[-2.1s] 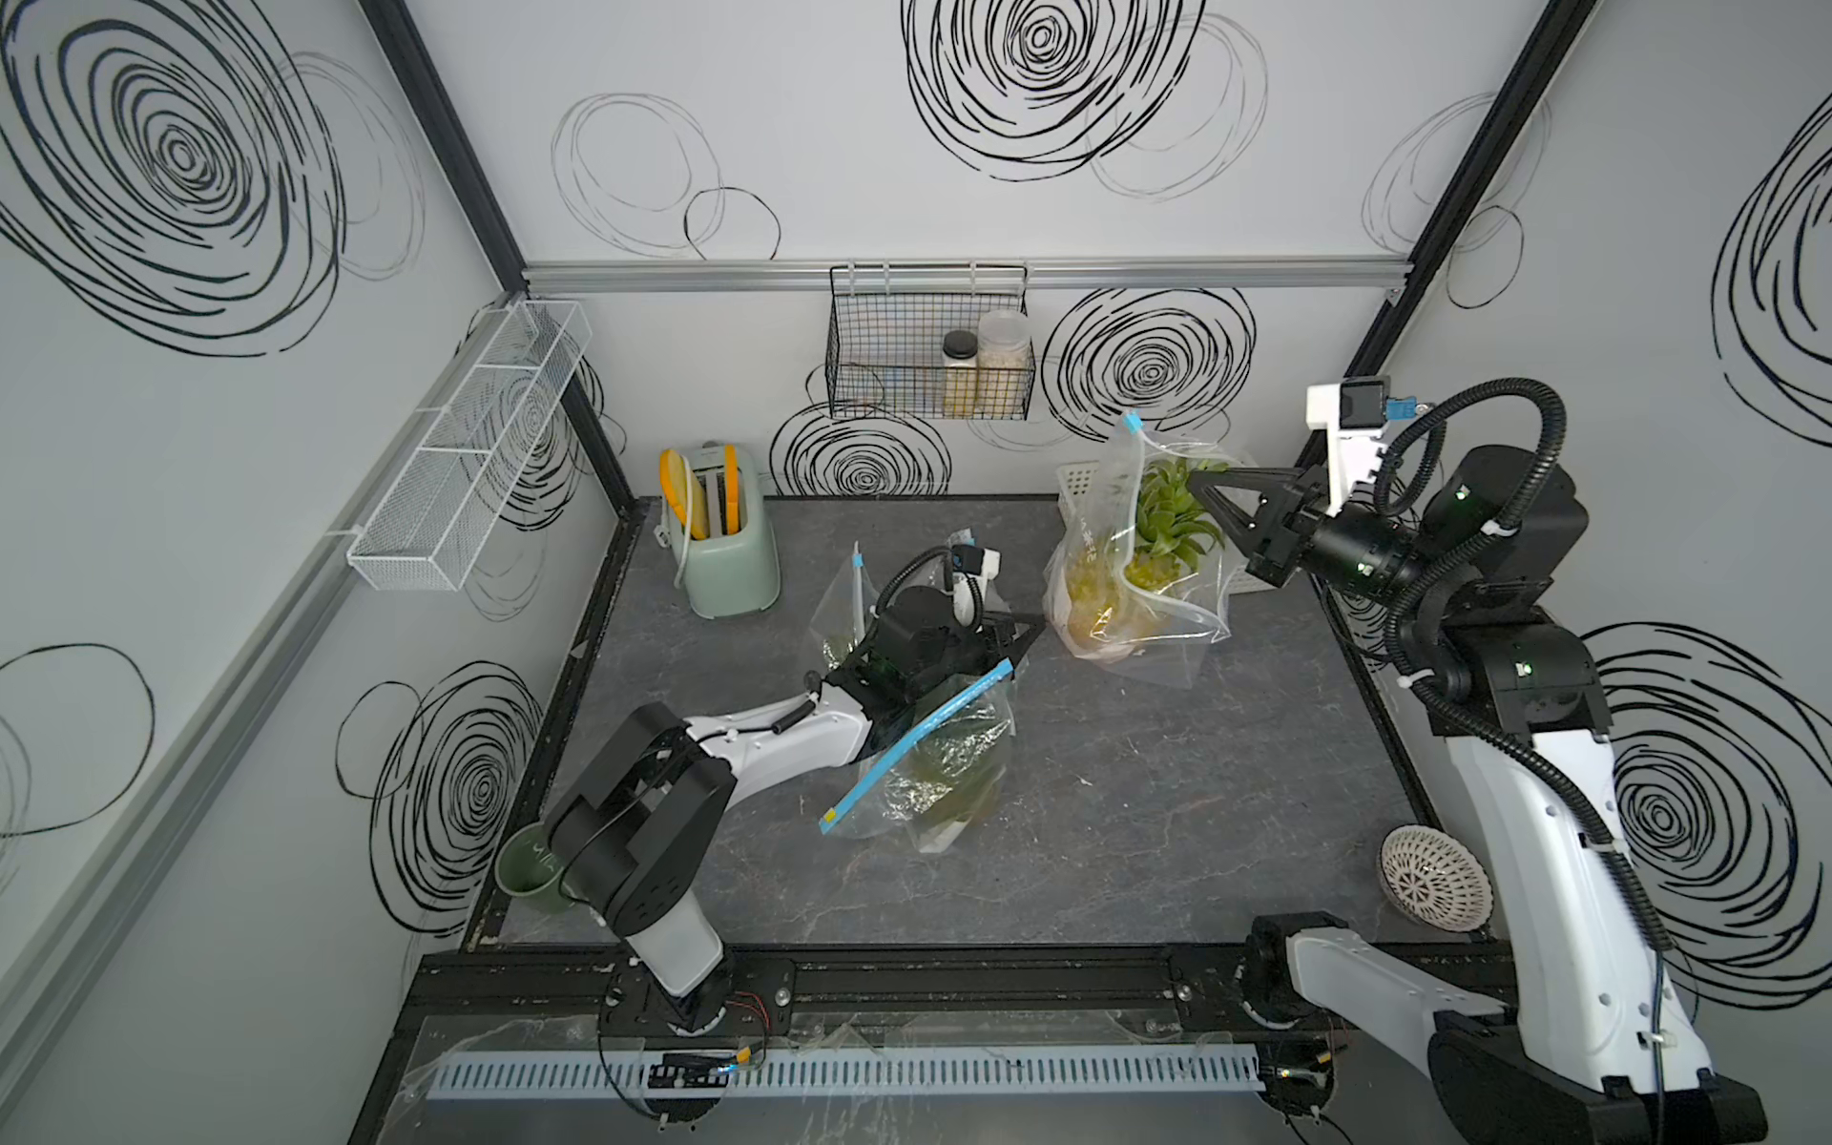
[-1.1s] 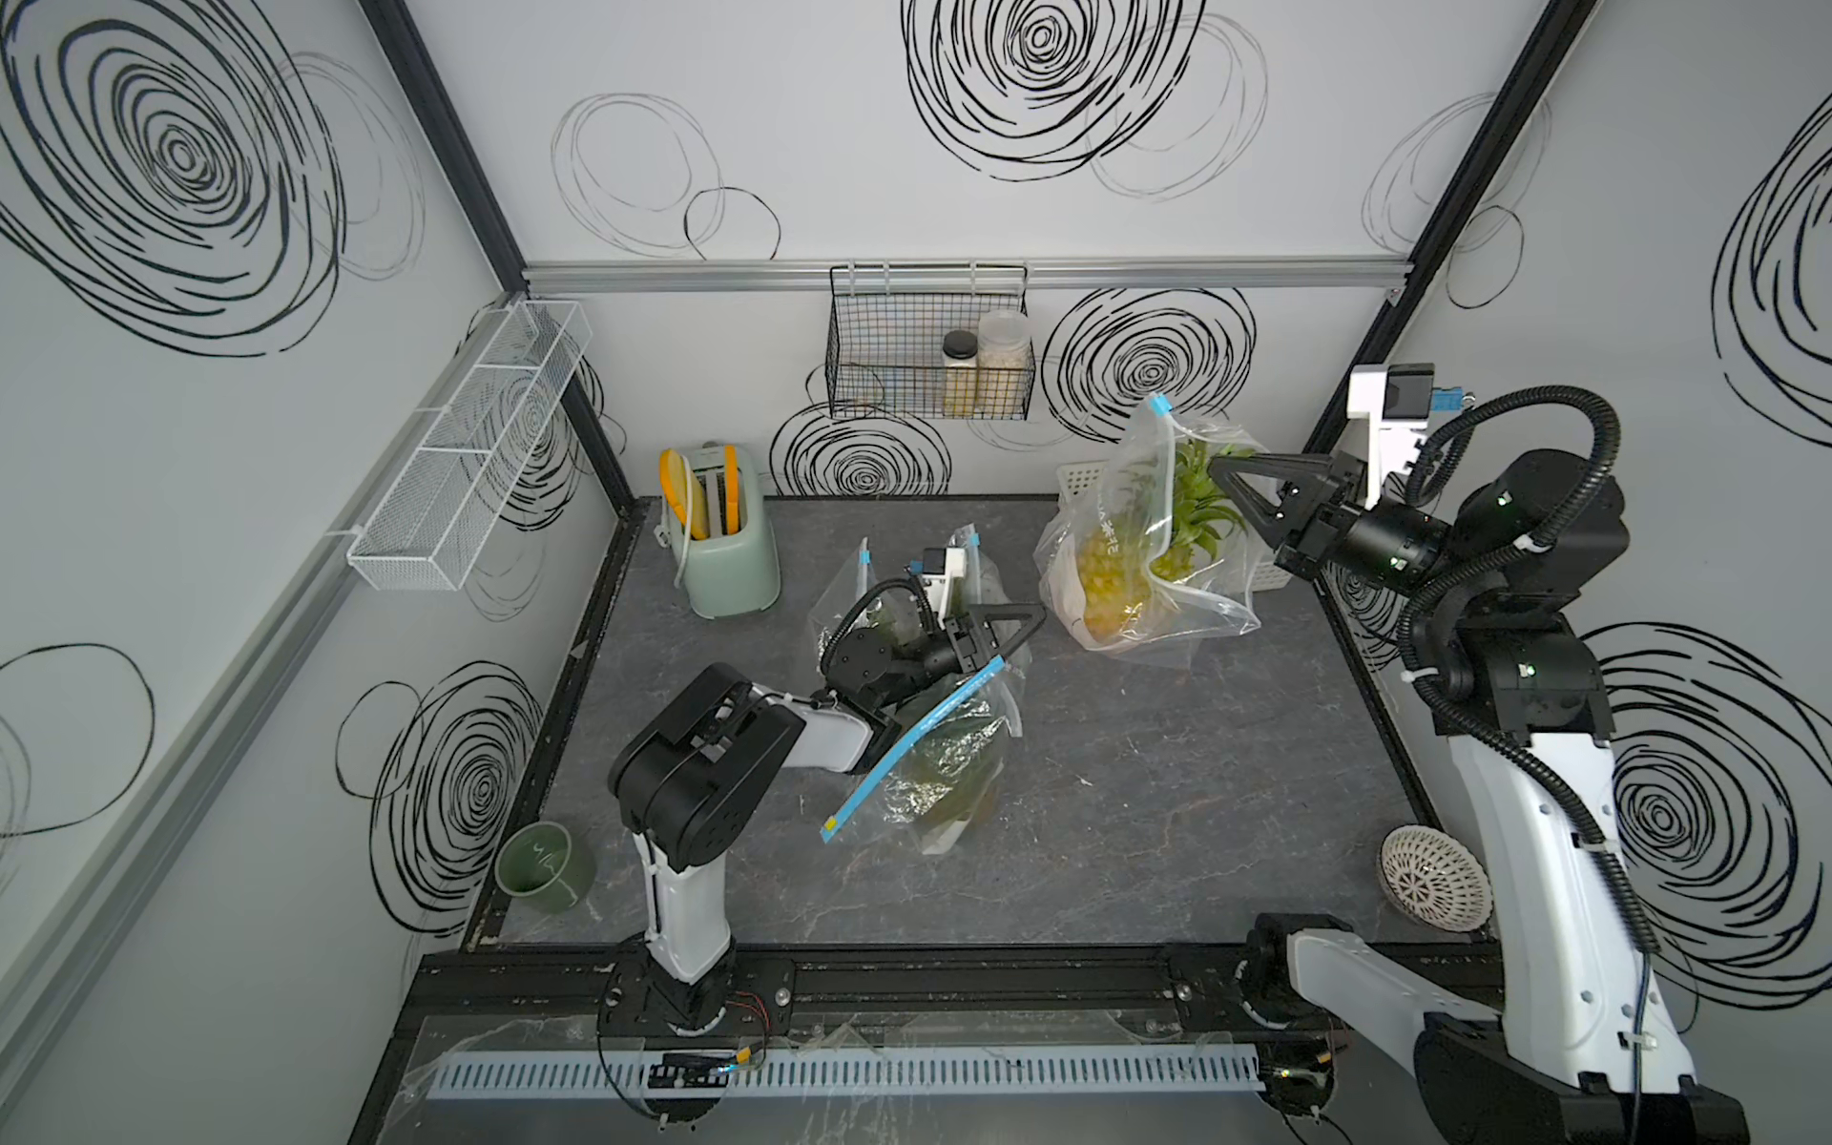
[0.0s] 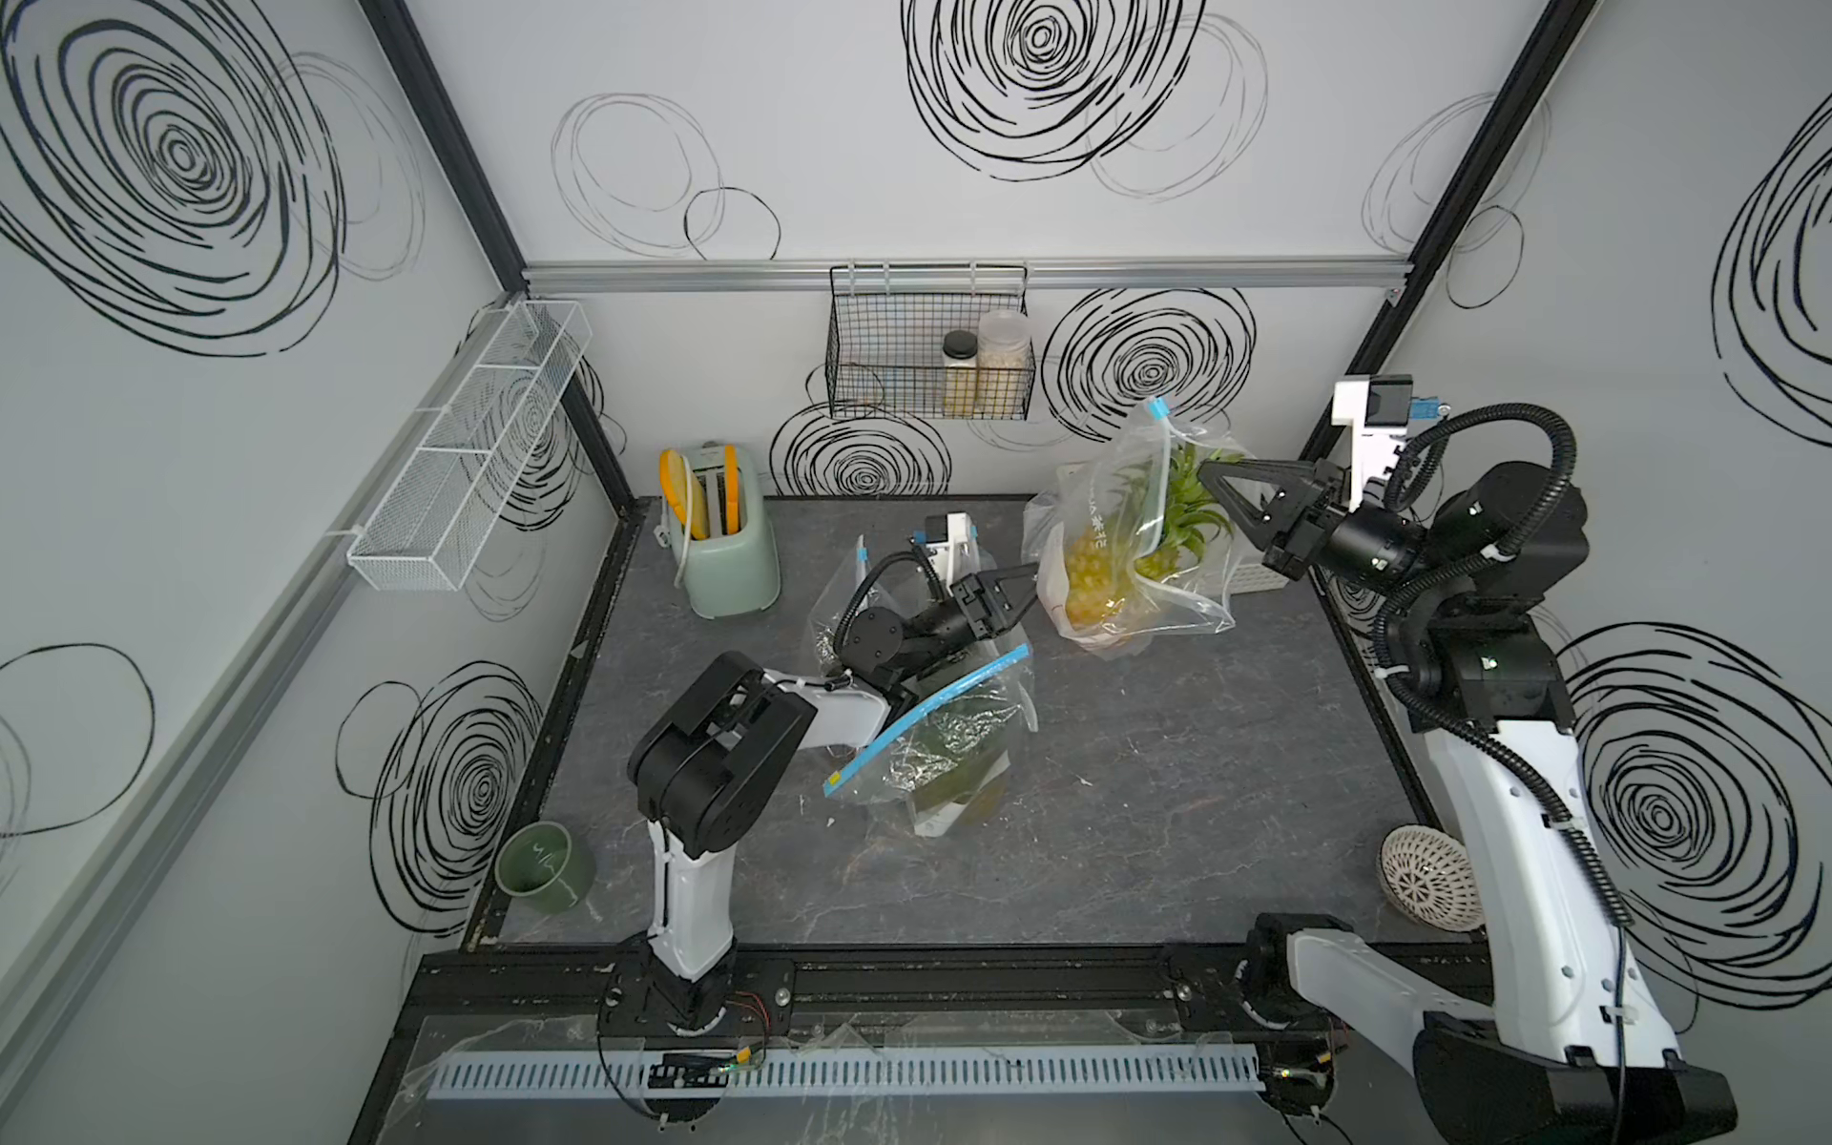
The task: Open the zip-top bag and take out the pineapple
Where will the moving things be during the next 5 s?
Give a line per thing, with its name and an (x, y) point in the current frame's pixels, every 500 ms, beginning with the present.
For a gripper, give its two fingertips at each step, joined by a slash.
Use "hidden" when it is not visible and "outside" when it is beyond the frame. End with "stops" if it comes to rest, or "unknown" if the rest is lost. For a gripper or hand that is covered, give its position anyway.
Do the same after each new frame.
pineapple: (1125, 552) (1111, 561) (1111, 572) (1125, 550) (1146, 519) (1171, 482) (1177, 477) (1175, 469) (1153, 460) (1132, 453) (1138, 455)
clear zip-top bag: (1134, 541) (1113, 550) (1088, 564) (1082, 562) (1093, 561) (1115, 561) (1127, 574) (1131, 588) (1127, 589) (1111, 583) (1128, 585)
robot's left gripper: (1054, 569)/(1054, 569) (1016, 565)/(1017, 565) (985, 571)/(986, 571) (968, 571)/(970, 570) (991, 592)/(993, 593) (1014, 617)/(1016, 617) (1009, 621)/(1010, 622) (1023, 616)/(1025, 617) (1065, 648)/(1066, 650) (1048, 624)/(1049, 626) (1024, 623)/(1026, 624)
robot's right gripper: (1203, 466)/(1204, 465) (1198, 479)/(1199, 478) (1197, 485)/(1198, 484) (1214, 475)/(1215, 473) (1229, 429)/(1230, 427) (1242, 388)/(1243, 387) (1244, 386)/(1245, 385) (1245, 360)/(1245, 359) (1194, 357)/(1194, 357) (1206, 325)/(1206, 324) (1201, 335)/(1201, 334)

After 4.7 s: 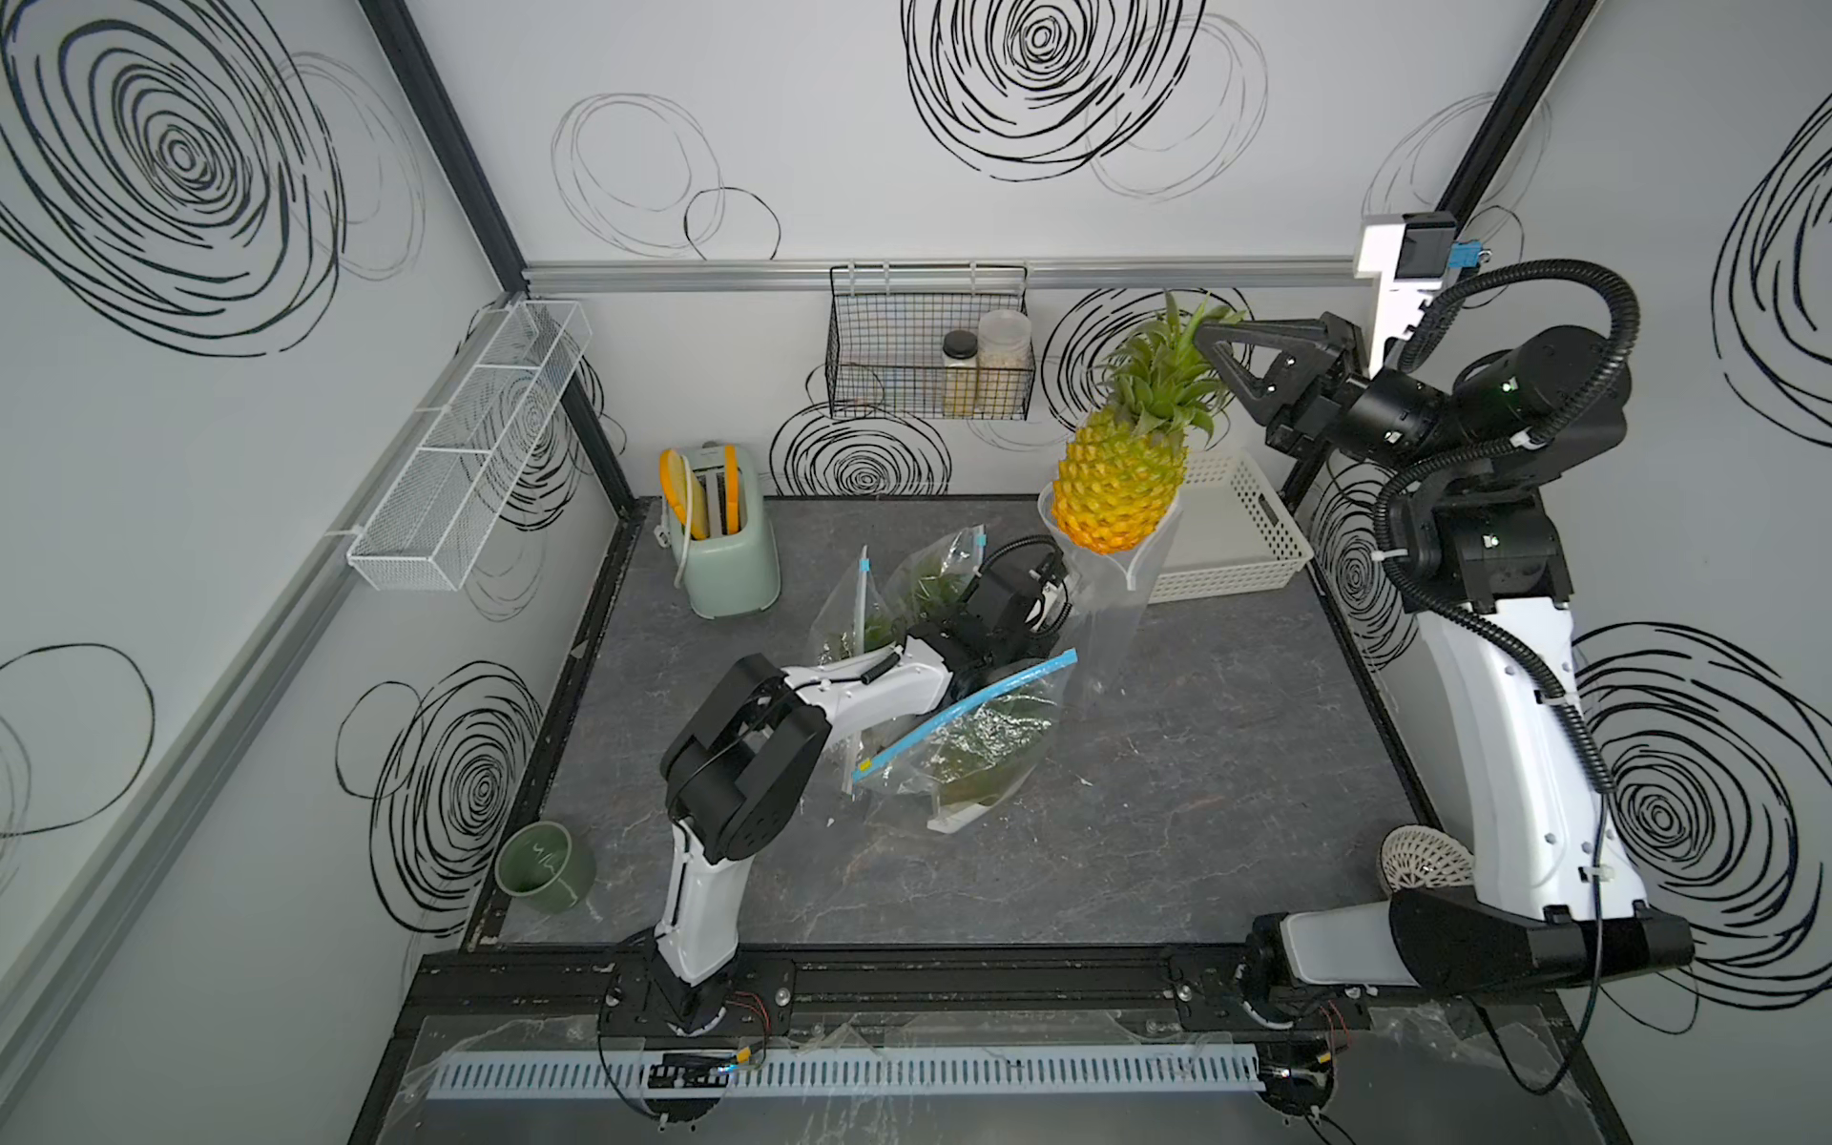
pineapple: (1128, 449) (1145, 458) (1142, 455) (1143, 495) (1131, 484) (1122, 493) (1122, 519) stops
clear zip-top bag: (1102, 581) (1145, 587) (1154, 753) (1119, 671) (1092, 634) (1084, 655) stops
zip-top bag with yellow slider: (970, 741) (965, 767) (1042, 824) (1088, 893) stops
pineapple: (979, 753) (976, 776) (1030, 813) (1079, 870) stops
bagged pineapple: (936, 607) (930, 610) (942, 621) (911, 606) (903, 604) (892, 602) (878, 594) stops
robot's left gripper: (1038, 621)/(1040, 622) (1037, 638)/(1038, 639) (1047, 637)/(1048, 638) (981, 573)/(1018, 592) (951, 566)/(1013, 586) (939, 550)/(1000, 564) (943, 552)/(1004, 566) (963, 556)/(1026, 577) (1008, 620)/(1070, 674) (1059, 886)/(1100, 998) (1099, 949)/(1135, 1060)
robot's right gripper: (1202, 329)/(1203, 328) (1199, 341)/(1199, 340) (1203, 341)/(1203, 340) (1184, 396)/(1184, 396) (1154, 413)/(1155, 413) (1143, 417)/(1144, 417) (1132, 468)/(1133, 468) (1135, 485)/(1153, 487) (1134, 464)/(1168, 467) (1191, 466)/(1237, 467) (1222, 495)/(1270, 497)

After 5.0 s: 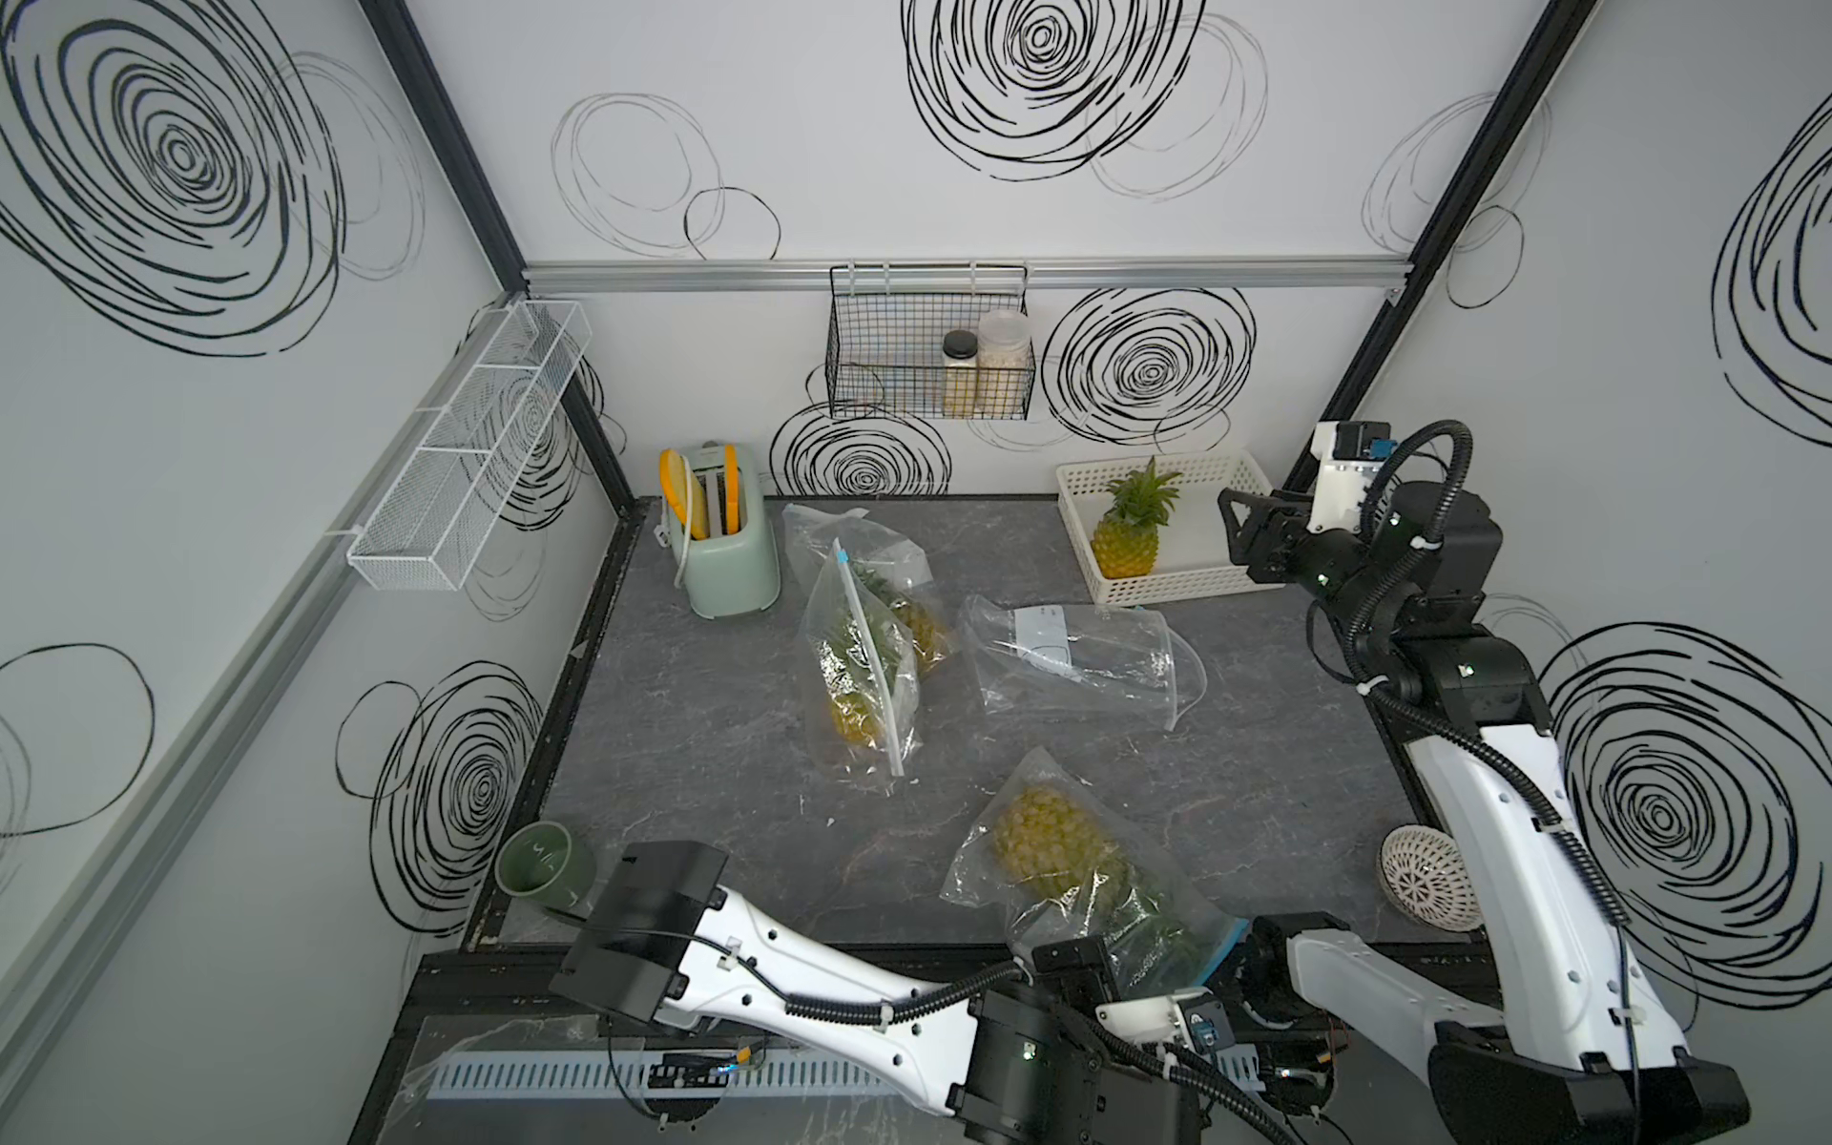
zip-top bag with yellow slider: (1088, 893) (1087, 890) (1086, 856) (1081, 763) (1037, 716) (1002, 718) (976, 729) stops
pineapple: (1079, 870) (1079, 868) (1078, 846) (1061, 771) (1012, 740) (979, 744) (965, 750) stops
robot's left gripper: (1099, 949)/(1135, 1060) (1109, 959)/(1133, 1036) (1104, 893)/(1106, 896) (1032, 723)/(1034, 725) (955, 667)/(957, 669) (916, 692)/(920, 695) (885, 675)/(929, 709) (842, 741)/(882, 774) (856, 738)/(886, 757) (878, 739)/(880, 741) (898, 718)/(900, 720)
robot's right gripper: (1222, 495)/(1270, 497) (1248, 506)/(1297, 510) (1257, 508)/(1303, 512) (1233, 517)/(1274, 516) (1121, 565)/(1157, 552) (1066, 609)/(1101, 588) (994, 669)/(1024, 624) (973, 682)/(999, 633) (967, 681)/(991, 633) (967, 681)/(990, 633) (941, 708)/(952, 654)

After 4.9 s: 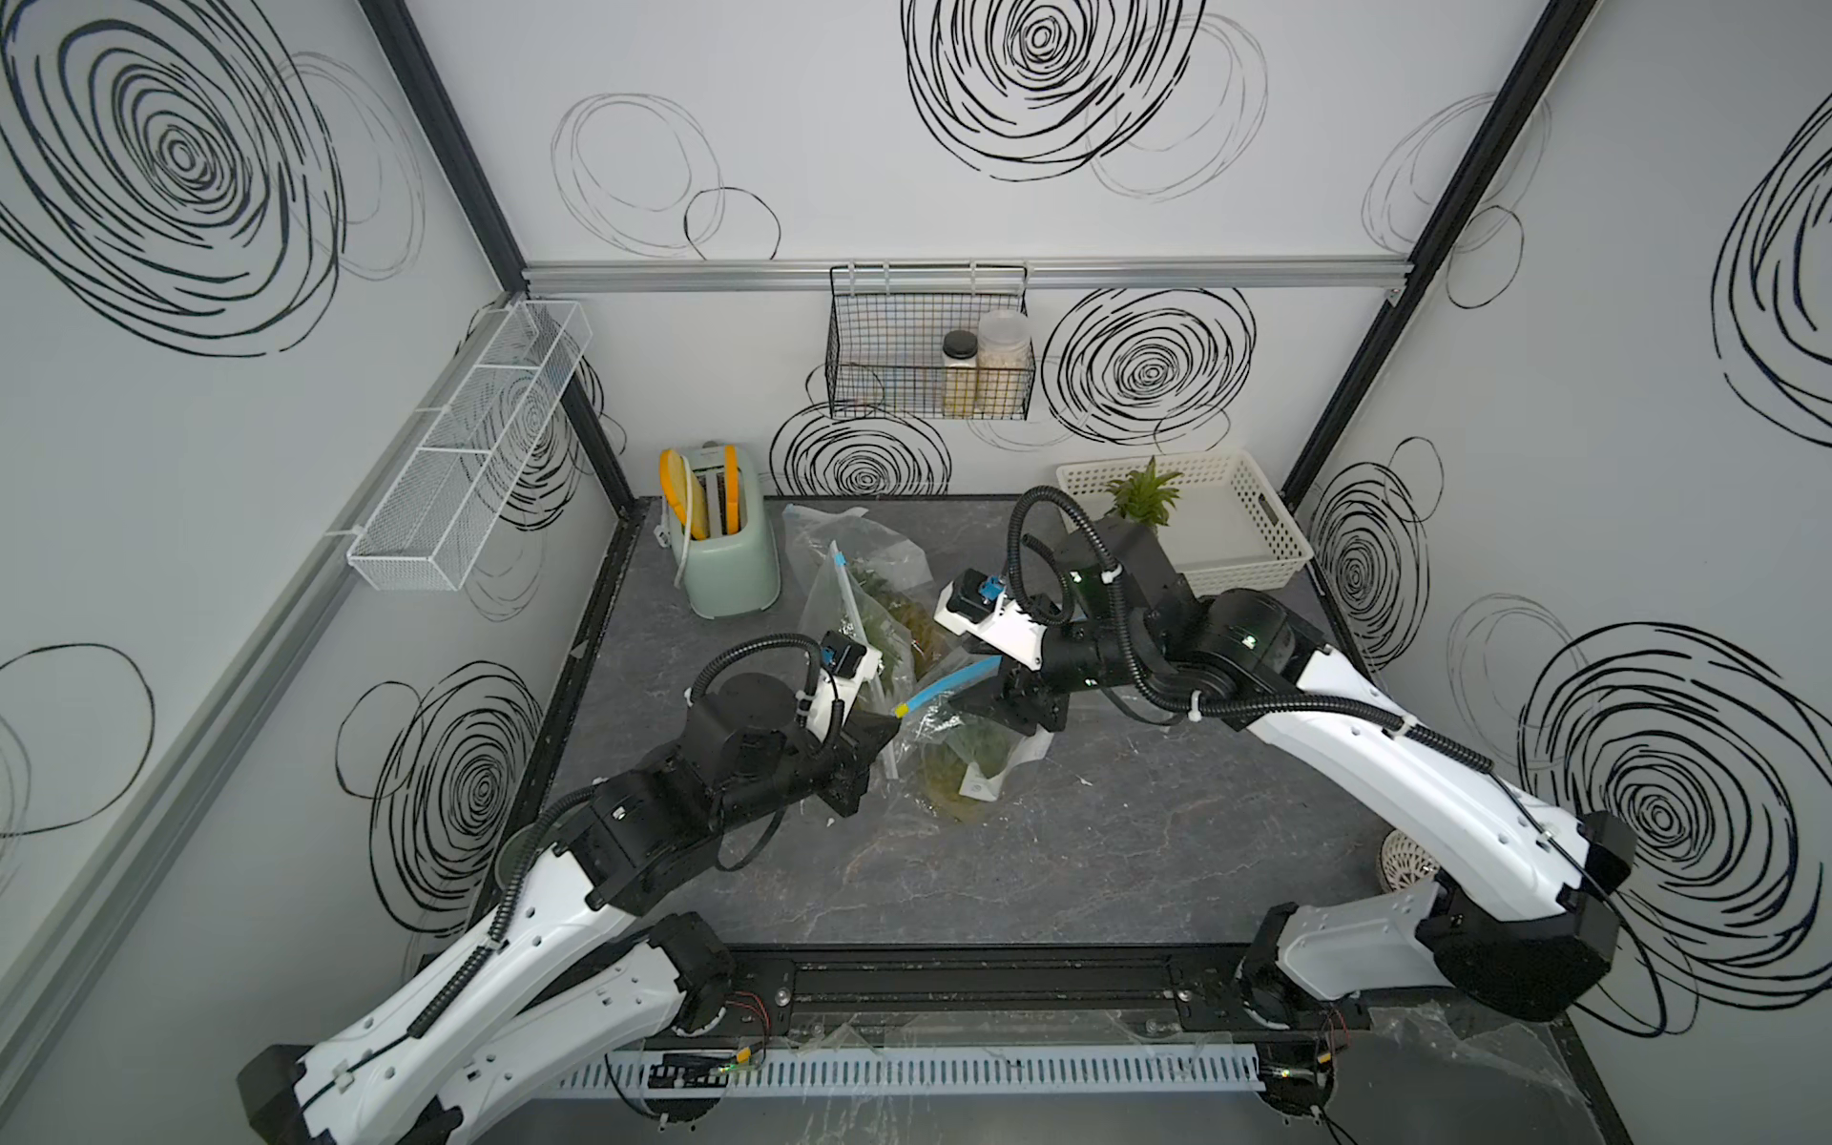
robot's left gripper: (896, 725)/(898, 726) (903, 705)/(904, 707) (893, 695)/(895, 696) (888, 694)/(890, 696) (885, 693)/(886, 695) (883, 694)/(884, 696) (878, 687)/(880, 689) (880, 680)/(881, 682) stops
robot's right gripper: (952, 705)/(966, 652) (911, 700)/(914, 657) (907, 710)/(908, 677) (897, 698)/(897, 680) (894, 703)/(895, 680) (893, 696)/(893, 687) (896, 688)/(897, 678) (895, 699)/(895, 668) (883, 696)/(883, 675) (883, 684)/(883, 678) (887, 679)/(887, 673)

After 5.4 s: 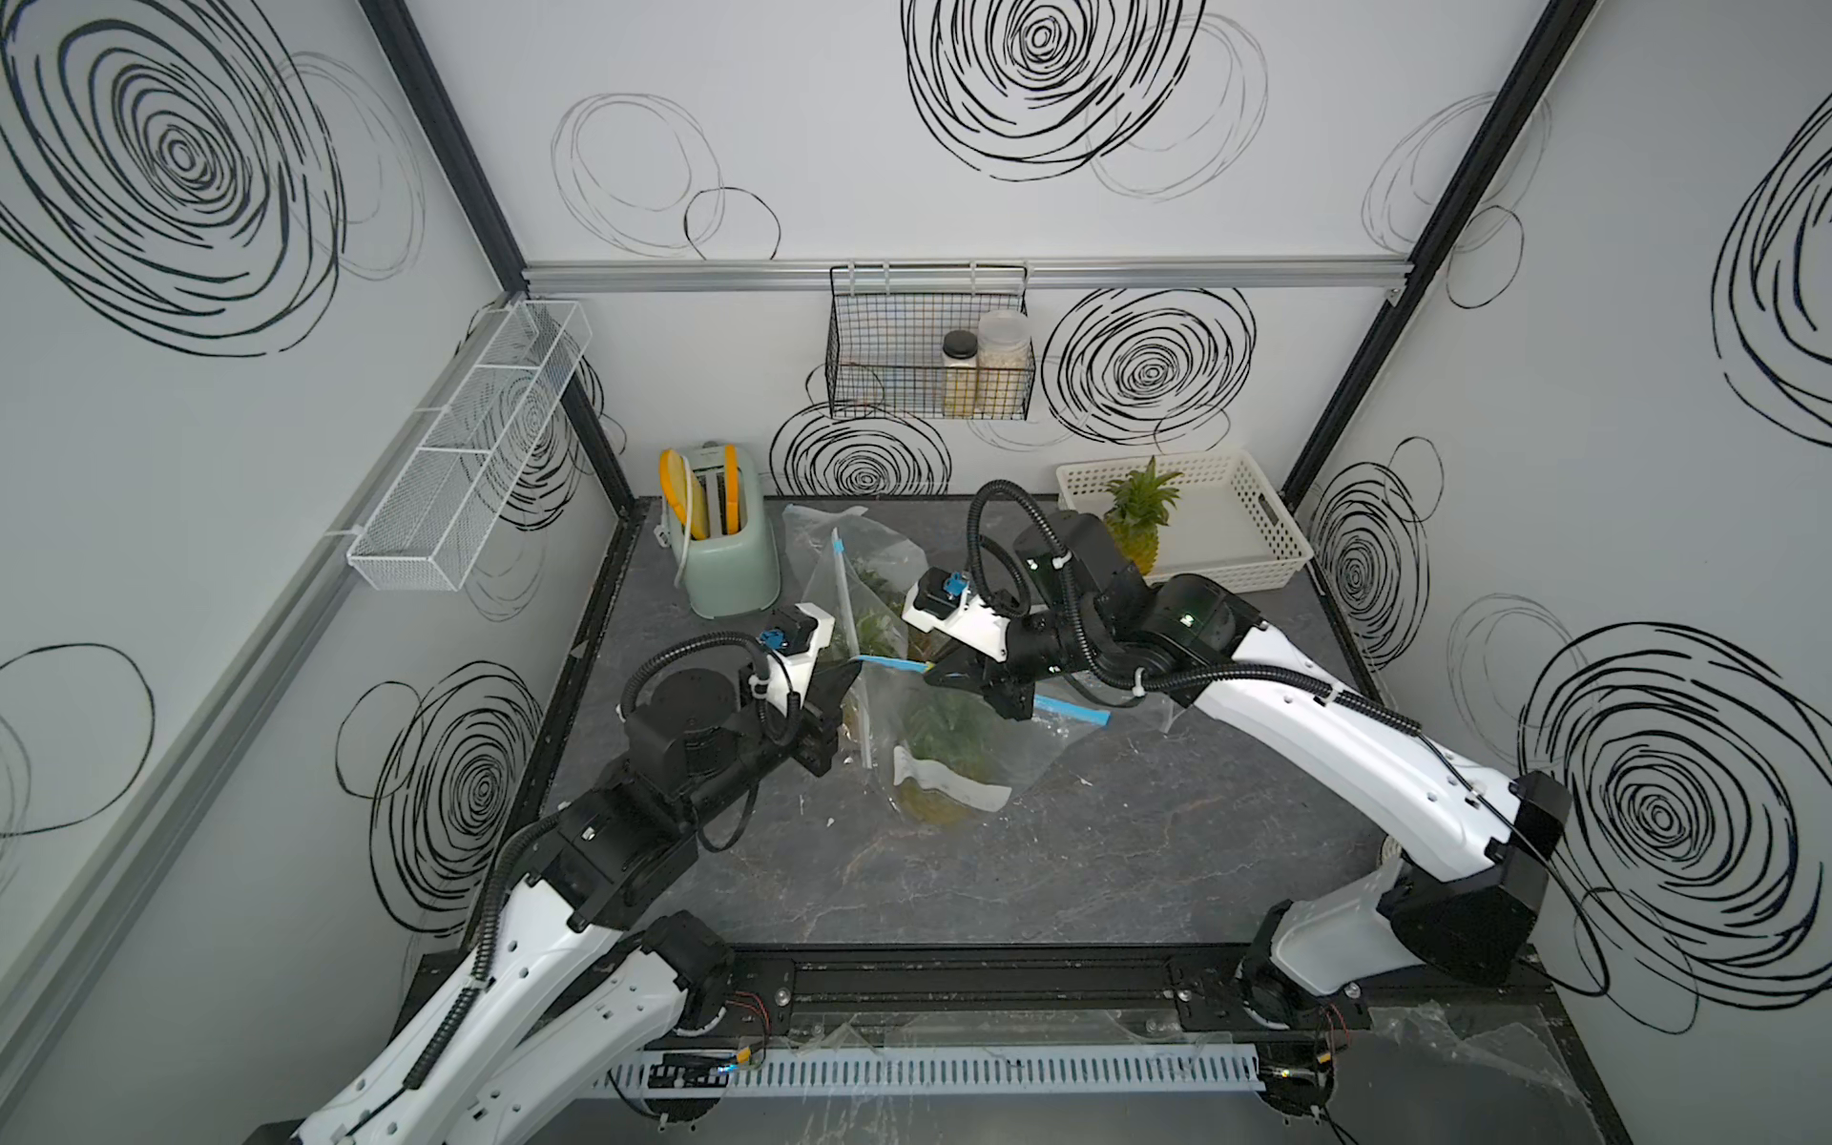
zip-top bag with yellow slider: (967, 736) (930, 727) (933, 727) (956, 725) (997, 725) (996, 689) (972, 665) (978, 671) (979, 675) (979, 685) (970, 694)
pineapple: (945, 759) (925, 759) (930, 759) (951, 757) (993, 759) (990, 720) (977, 702) (979, 706) (979, 709) (979, 717) (947, 735)
robot's left gripper: (853, 659)/(855, 660) (814, 635)/(816, 635) (811, 634)/(813, 635) (825, 629)/(827, 630) (919, 623)/(922, 624) (975, 571)/(977, 572) (913, 533)/(958, 556) (915, 599)/(961, 633) (938, 636)/(979, 672) (964, 651)/(967, 654) (933, 678)/(934, 679)
robot's right gripper: (931, 676)/(933, 670) (998, 684)/(1001, 678) (1041, 696)/(1043, 690) (1068, 699)/(1071, 692) (1104, 715)/(1107, 708) (1065, 760)/(1067, 752) (1059, 713)/(1083, 670) (1069, 605)/(1101, 588) (999, 640)/(1022, 626) (982, 637)/(984, 636) (1035, 650)/(1036, 650)

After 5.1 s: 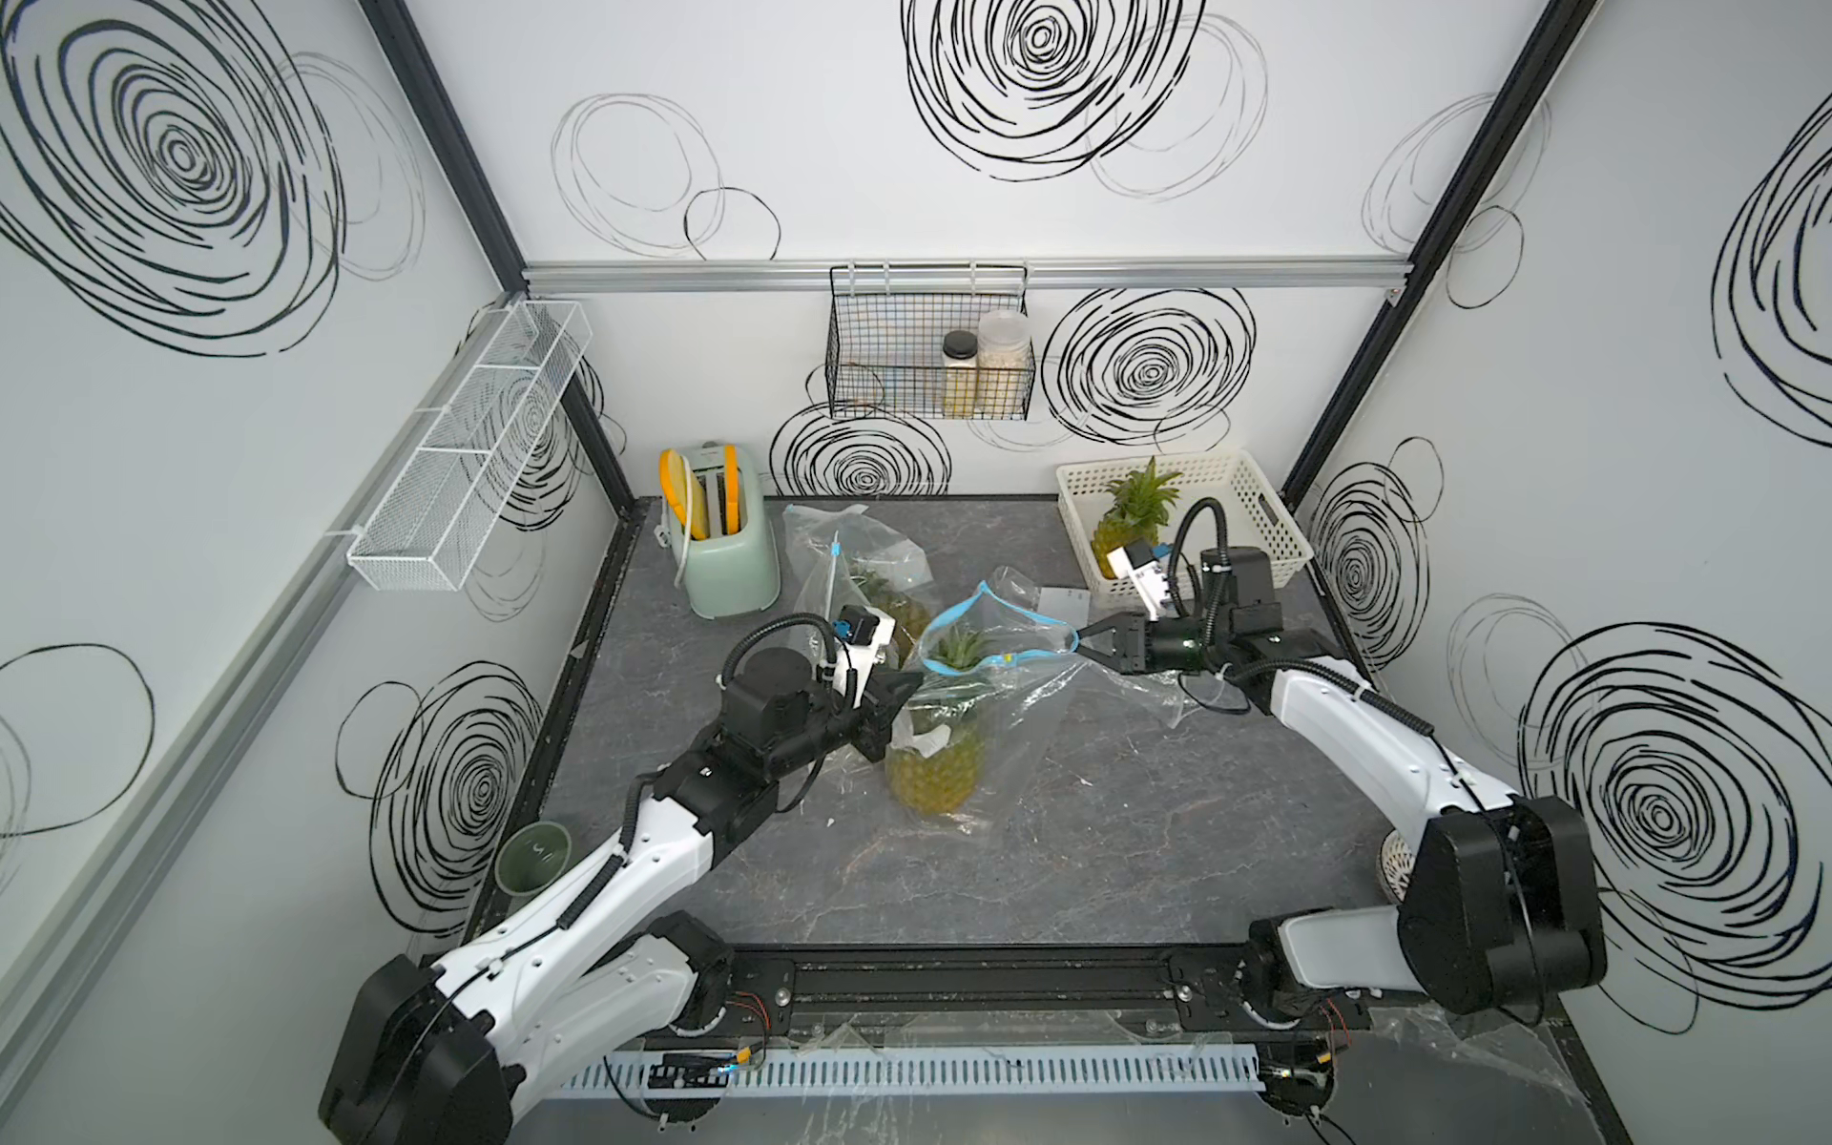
zip-top bag with yellow slider: (967, 696) (973, 693) (969, 704) (964, 714) (962, 718) (969, 714) (1039, 676) (1060, 638) (1063, 617) (1066, 605) (1068, 595)
pineapple: (939, 739) (947, 739) (951, 743) (954, 748) (956, 752) (958, 748) (1025, 690) (1044, 645) (1045, 628) stops
robot's left gripper: (919, 676)/(920, 677) (913, 690)/(914, 691) (916, 706)/(917, 707) (913, 717)/(915, 718) (916, 720)/(916, 721) (907, 717)/(925, 732) (922, 720)/(956, 759) (970, 766)/(997, 813) (997, 714)/(1022, 756) (1002, 694)/(1027, 730) (1007, 668)/(1033, 703)
robot's right gripper: (1066, 642)/(1067, 643) (1070, 650)/(1073, 649) (990, 644)/(1006, 624) (939, 685)/(969, 662) (928, 711)/(962, 688) (928, 688)/(933, 685) (1035, 627)/(1040, 625) (1060, 551)/(1065, 549) (1059, 548)/(1064, 545) (1068, 534)/(1072, 531) (1069, 530)/(1074, 527)

